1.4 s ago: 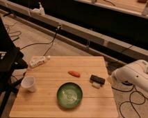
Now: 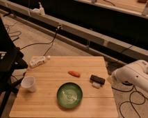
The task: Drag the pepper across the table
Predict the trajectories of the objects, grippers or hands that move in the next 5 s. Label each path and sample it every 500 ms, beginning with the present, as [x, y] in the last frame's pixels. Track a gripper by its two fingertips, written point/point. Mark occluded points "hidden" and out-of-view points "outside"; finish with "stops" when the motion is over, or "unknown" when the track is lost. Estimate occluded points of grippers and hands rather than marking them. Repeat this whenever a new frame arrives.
robot's right gripper: [108, 80]/[116, 75] [108, 80]/[116, 75] [104, 80]/[111, 74] [88, 78]/[93, 71] [78, 77]/[83, 71] [78, 77]/[82, 71] [75, 77]/[80, 70] [71, 77]/[75, 70] [68, 75]/[72, 68] [68, 73]/[72, 67] [70, 73]/[74, 67]

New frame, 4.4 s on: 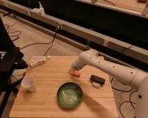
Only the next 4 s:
red pepper: [74, 74] [74, 74] [75, 74] [75, 73] [75, 73] [72, 72] [66, 71] [59, 70] [52, 69]
robot's right gripper: [68, 73]/[72, 67] [69, 73]/[73, 66] [74, 73]/[78, 68] [75, 75]/[80, 71] [77, 75]/[79, 73] [75, 75]/[77, 73] [70, 73]/[72, 72] [63, 72]/[65, 70] [55, 71]/[57, 69]

